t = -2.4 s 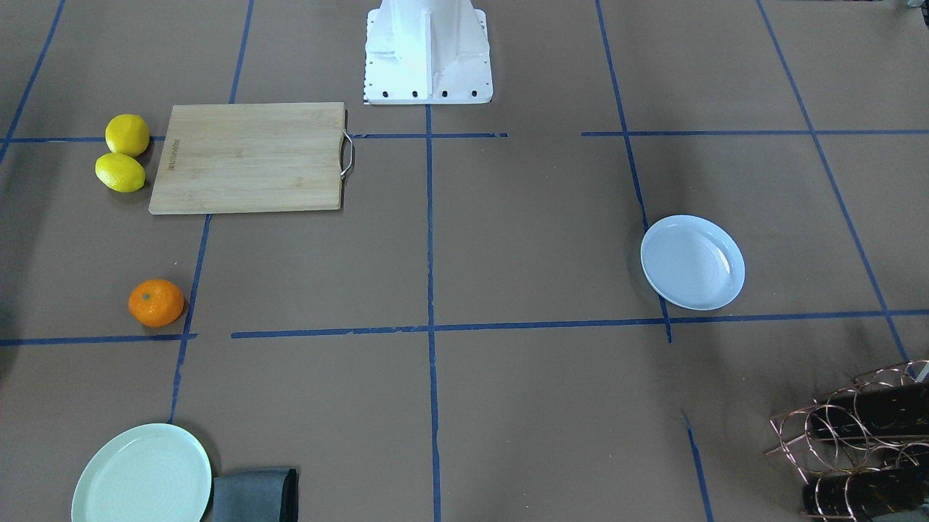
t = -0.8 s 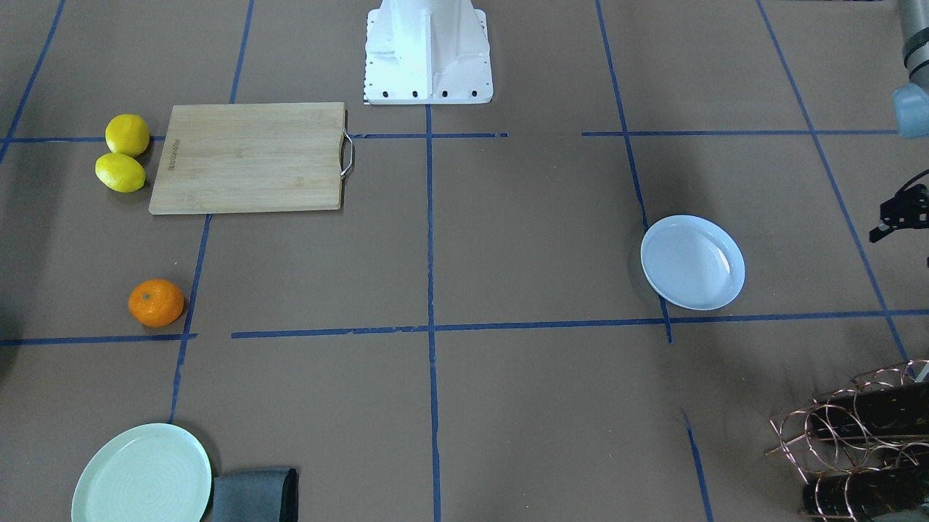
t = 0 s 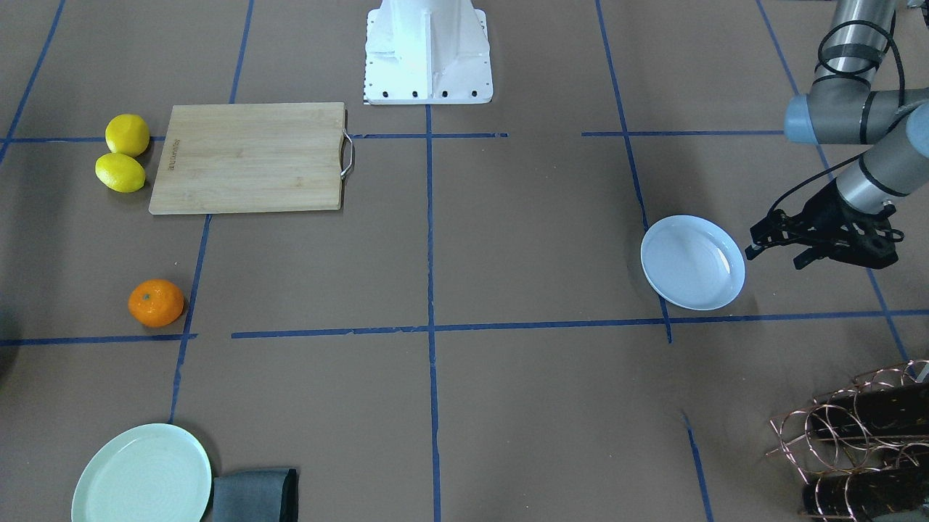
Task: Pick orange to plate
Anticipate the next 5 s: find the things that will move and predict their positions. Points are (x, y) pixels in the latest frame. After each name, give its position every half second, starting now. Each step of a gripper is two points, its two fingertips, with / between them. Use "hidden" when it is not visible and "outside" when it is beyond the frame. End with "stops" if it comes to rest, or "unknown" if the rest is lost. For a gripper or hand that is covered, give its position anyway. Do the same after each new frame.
light blue plate: (692, 262) (692, 262) (693, 262) (698, 256) (704, 249) (710, 242) (611, 256) (511, 270) (440, 270) (431, 271) (428, 272)
robot's left gripper: (794, 265)/(749, 256) (763, 266)/(726, 261) (747, 266)/(724, 263) (741, 265)/(722, 262) (734, 259)/(733, 258) (761, 243)/(760, 243) (688, 264)/(687, 264) (544, 253)/(543, 253) (485, 250)/(484, 250) (483, 252)/(476, 254) (547, 254)/(502, 258)
robot's right gripper: outside outside outside outside outside outside outside (66, 268)/(8, 271) (108, 273)/(52, 274) (124, 276)/(68, 277) (152, 285)/(94, 286)

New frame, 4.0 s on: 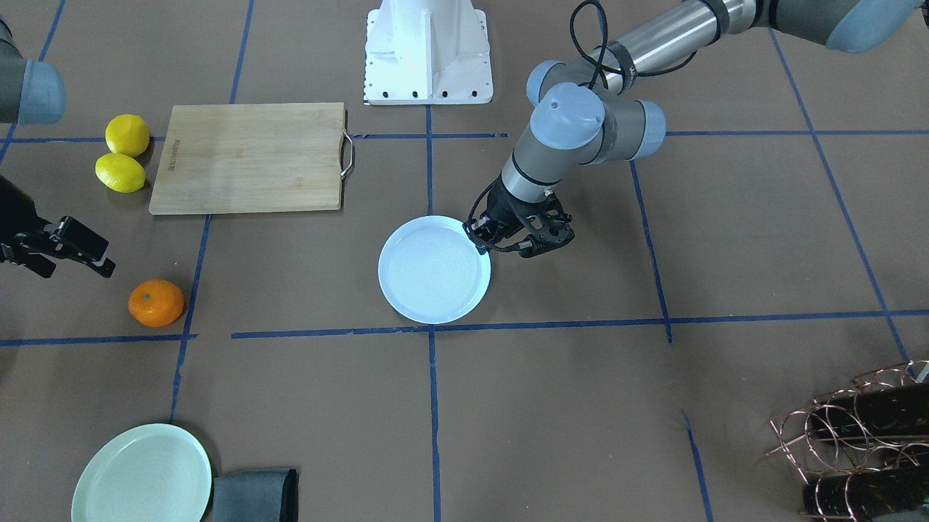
orange: (157, 303) (157, 303) (157, 303) (157, 303) (157, 303) (157, 303) (157, 303) (162, 302) (171, 299) (181, 295) (298, 291)
robot's left gripper: (483, 250)/(482, 250) (487, 252)/(475, 255) (552, 254)/(506, 258) (607, 266)/(557, 268) (629, 271)/(578, 274) (633, 267)/(582, 270) (638, 268)/(587, 271) (644, 269)/(593, 272) (648, 270)/(597, 273) (701, 281)/(643, 280) (805, 279)/(737, 265)
robot's right gripper: (109, 274)/(54, 274) (126, 277)/(69, 277) (155, 285)/(98, 286) (179, 288)/(123, 290) (179, 302)/(123, 303) (182, 313)/(126, 313) (183, 314)/(129, 313) (187, 311)/(134, 311) (192, 307)/(149, 308) (225, 301)/(182, 303) (330, 298)/(288, 297)

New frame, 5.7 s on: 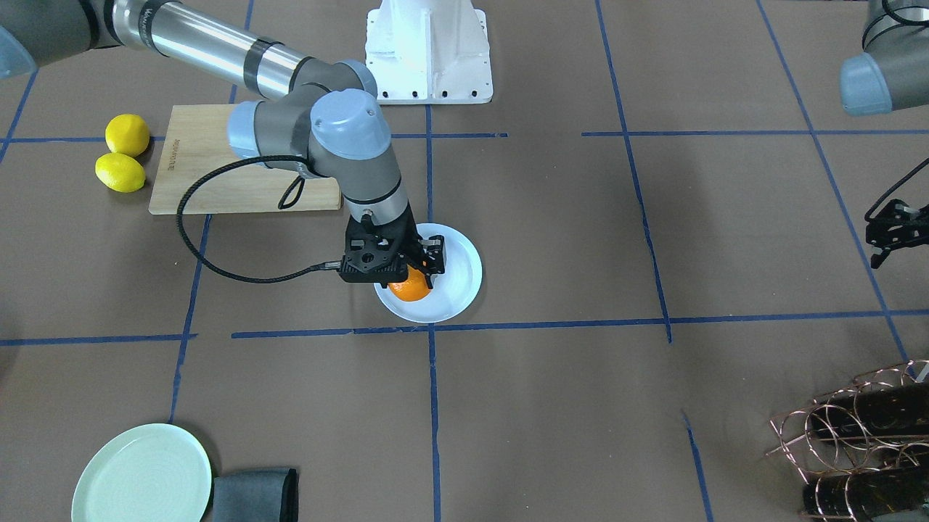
orange: (409, 280) (418, 279) (427, 278) stops
robot's left gripper: outside/(877, 265) outside/(888, 266) outside/(899, 270) outside outside outside outside stops
robot's right gripper: (432, 288)/(391, 287) (447, 282)/(407, 281) (453, 269)/(399, 266) (367, 259)/(304, 257) (182, 254)/(109, 261) (28, 250)/outside outside outside outside outside outside

